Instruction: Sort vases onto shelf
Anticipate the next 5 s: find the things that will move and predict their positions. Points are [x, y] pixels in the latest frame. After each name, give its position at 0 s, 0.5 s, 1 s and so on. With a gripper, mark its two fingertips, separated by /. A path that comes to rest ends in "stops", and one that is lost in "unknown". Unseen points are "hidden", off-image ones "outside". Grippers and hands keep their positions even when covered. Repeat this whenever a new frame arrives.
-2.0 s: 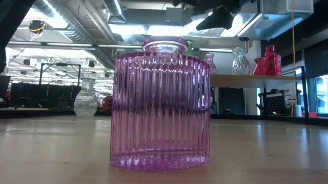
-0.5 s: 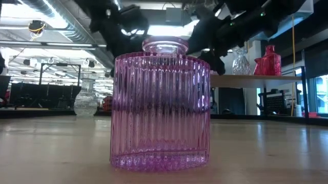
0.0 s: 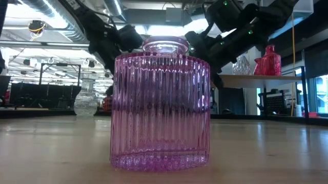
robot's left gripper: [143, 100]/[143, 100] [148, 105]/[148, 105] [149, 106]/[149, 106] [152, 112]/[152, 112] [159, 105]/[159, 105] [169, 92]/[169, 92] [170, 85]/[170, 85] [166, 94]/[166, 94] [156, 77]/[156, 77] [149, 39]/[149, 39] [149, 39]/[149, 39]
robot's right gripper: [176, 81]/[180, 85] [181, 93]/[184, 95] [179, 101]/[182, 104] [179, 104]/[182, 107] [180, 106]/[183, 108] [184, 111]/[187, 114] [182, 113]/[185, 115] [177, 106]/[184, 114] [173, 82]/[183, 93] [174, 82]/[183, 88] [162, 90]/[173, 94]

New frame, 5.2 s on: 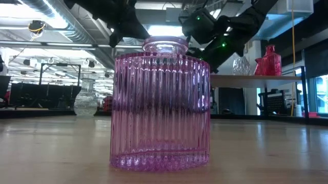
green glass vase: hidden hidden hidden hidden hidden [182, 56] [195, 54] [194, 60] [190, 62] stops
robot's right gripper: [164, 96]/[175, 99] [163, 95]/[174, 99] [162, 93]/[165, 95] [159, 89]/[163, 91] [158, 64]/[162, 67] [181, 40]/[185, 43] [192, 40]/[195, 43] [193, 47]/[197, 49] [187, 50]/[191, 52] [186, 52]/[189, 54] [187, 53]/[191, 54]

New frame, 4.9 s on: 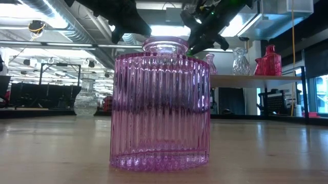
robot's left gripper: [152, 33]/[152, 33] [151, 33]/[151, 33] [151, 33]/[151, 33] [151, 33]/[151, 33] [152, 33]/[152, 33] [152, 32]/[152, 32] outside outside outside outside outside
robot's right gripper: [187, 52]/[190, 54] [187, 53]/[190, 55] [187, 53]/[192, 55] [186, 53]/[193, 56] [185, 47]/[192, 52] [192, 29]/[199, 34] outside outside outside outside outside

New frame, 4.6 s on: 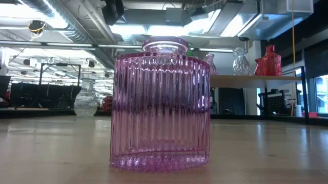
pink ribbed bottle vase: hidden hidden hidden hidden [257, 43] [225, 51] [219, 58] [216, 60] stops
robot's right gripper: outside outside outside [314, 17]/[309, 26] [243, 16]/[245, 20] [221, 38]/[223, 39] [218, 45]/[221, 47] [214, 49]/[217, 50] [212, 50]/[215, 51] stops

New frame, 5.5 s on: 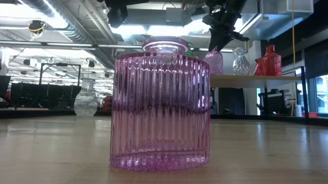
robot's left gripper: outside outside outside outside outside [146, 16]/[146, 16] [113, 31]/[113, 31] [97, 55]/[102, 53] [90, 74]/[95, 73] [82, 80]/[88, 79] [85, 83]/[86, 83]
robot's right gripper: [212, 52]/[215, 53] [212, 52]/[215, 53] [211, 52]/[215, 53] [209, 51]/[215, 53] [209, 45]/[215, 48] [206, 4]/[210, 12] outside outside outside stops

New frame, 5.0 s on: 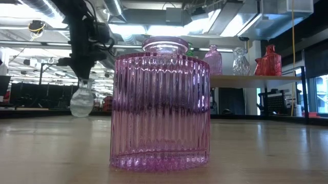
clear round glass vase: [83, 98] [110, 52] [142, 14] [171, 8] [186, 5] [184, 7] [192, 10] [215, 17] [231, 32] [246, 47] [253, 57]
robot's left gripper: [85, 83]/[86, 83] [103, 39]/[103, 38] [124, 3]/[125, 0] outside outside outside outside outside outside outside outside
robot's right gripper: outside outside outside outside/[159, 2] outside/[158, 2] outside outside/[170, 6] outside/[216, 2] [227, 26]/[235, 29] [242, 38]/[250, 40] [244, 43]/[252, 44]

